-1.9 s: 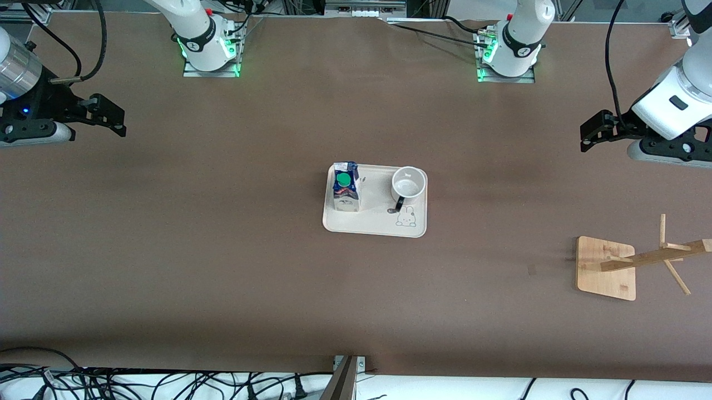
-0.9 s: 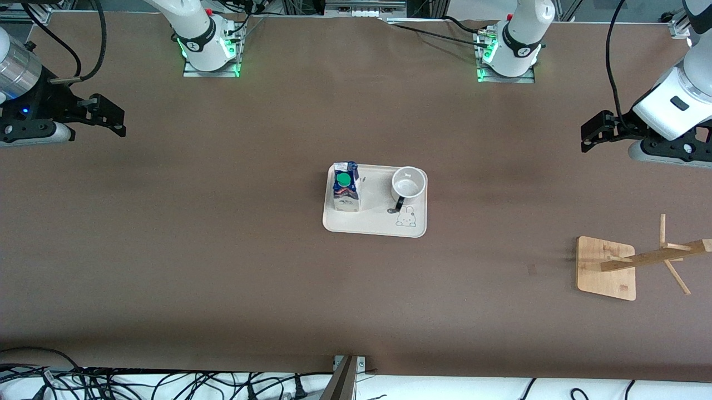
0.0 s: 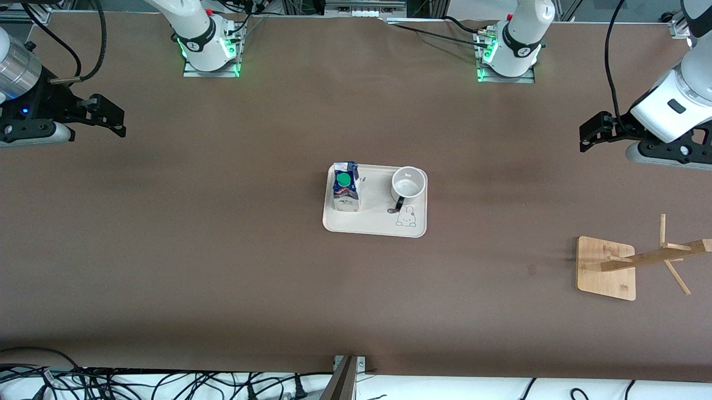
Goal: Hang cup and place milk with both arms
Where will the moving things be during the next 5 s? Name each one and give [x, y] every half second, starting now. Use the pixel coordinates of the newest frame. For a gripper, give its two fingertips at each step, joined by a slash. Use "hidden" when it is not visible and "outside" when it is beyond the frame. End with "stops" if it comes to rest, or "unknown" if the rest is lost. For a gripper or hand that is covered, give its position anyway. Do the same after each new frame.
robot's left gripper: [583, 148]/[629, 153] [578, 147]/[625, 152] [567, 154]/[612, 160] [525, 146]/[566, 156] [453, 158]/[489, 169] [413, 172]/[448, 180] [394, 171]/[425, 181] [380, 168]/[409, 176] [379, 174]/[407, 185] [385, 175]/[406, 183] [394, 179]/[396, 180]

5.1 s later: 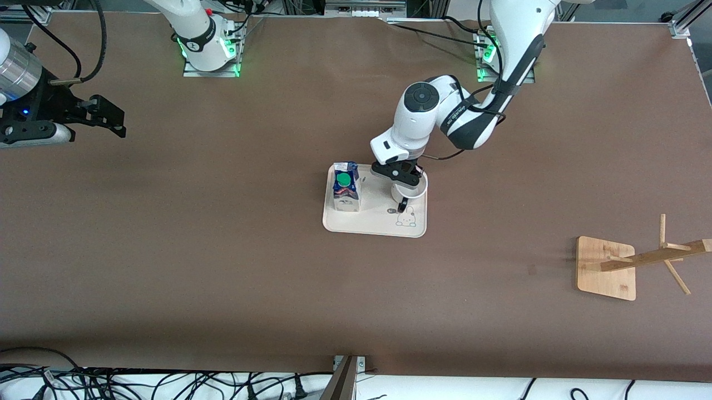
white smiley mug: [409, 187] [426, 191] [491, 205] [572, 224] [603, 223] [618, 222] [636, 225] [651, 225] [660, 224] [661, 228] [651, 242]
blue and white milk carton: [346, 187] [346, 187] [346, 187] [346, 187] [346, 187] [346, 187] [346, 187] [347, 186] [329, 185] [270, 190] [202, 201]
robot's left gripper: [394, 179]/[396, 180] [401, 183]/[404, 184] [473, 195]/[476, 195] [564, 216]/[568, 216] [590, 210]/[594, 211] [611, 210]/[615, 211] [636, 212]/[640, 212] [646, 212]/[649, 213] [657, 213]/[660, 213] [659, 213]/[663, 214] [649, 211]/[670, 217]
robot's right gripper: [76, 138]/[122, 134] [76, 138]/[123, 135] [87, 152]/[133, 148] [168, 156]/[208, 147] [265, 162]/[302, 157] [315, 162]/[349, 160] [328, 171]/[361, 171] [334, 175]/[356, 175] [330, 171]/[351, 171] [242, 187]/[266, 184] [168, 197]/[190, 193]

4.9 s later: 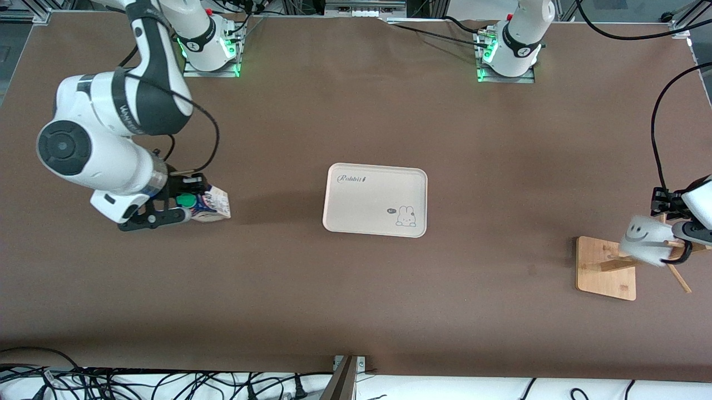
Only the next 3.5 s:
white smiley mug: [651, 241] [651, 243] [652, 252] [653, 257] [652, 255] [652, 247] [652, 251] [652, 253]
blue and white milk carton: [205, 202] [192, 197] [191, 197] stops
robot's left gripper: [654, 212]/[667, 215] [633, 208]/[678, 219] [586, 178]/[634, 190] [587, 175]/[632, 185] [590, 165]/[636, 174] [593, 163]/[639, 165] [595, 152]/[641, 154] [599, 152]/[645, 153]
robot's right gripper: [179, 195]/[202, 192] [164, 192]/[184, 188] [167, 190]/[187, 187] [168, 190]/[189, 188] [159, 192]/[192, 188] [145, 186]/[181, 181] [102, 153]/[145, 148] [93, 143]/[136, 138]

